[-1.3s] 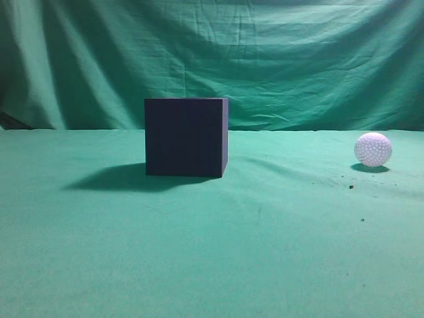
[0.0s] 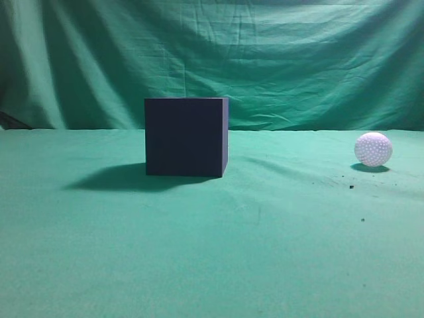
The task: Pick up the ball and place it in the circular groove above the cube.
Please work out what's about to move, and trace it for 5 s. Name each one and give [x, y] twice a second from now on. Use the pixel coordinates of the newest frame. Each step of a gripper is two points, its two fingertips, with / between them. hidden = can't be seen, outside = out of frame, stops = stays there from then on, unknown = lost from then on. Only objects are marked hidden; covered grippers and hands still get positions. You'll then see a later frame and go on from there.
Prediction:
white dimpled ball: [373, 149] [373, 149] [373, 149] [373, 149] [373, 149] [373, 149] [373, 141] [255, 58] [196, 63] [191, 86] [190, 98]
robot's right gripper: outside outside outside outside [356, 122]/[400, 120] [348, 162]/[384, 160] [358, 158]/[379, 157] [239, 64]/[259, 65] [177, 78]/[199, 79] [166, 93]/[204, 93] [180, 19]/[185, 20]

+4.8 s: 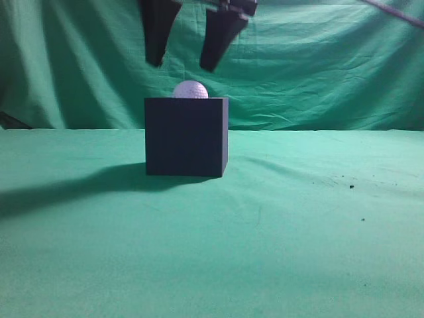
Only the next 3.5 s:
robot's right gripper: [164, 64]/[200, 67] outside outside outside stops

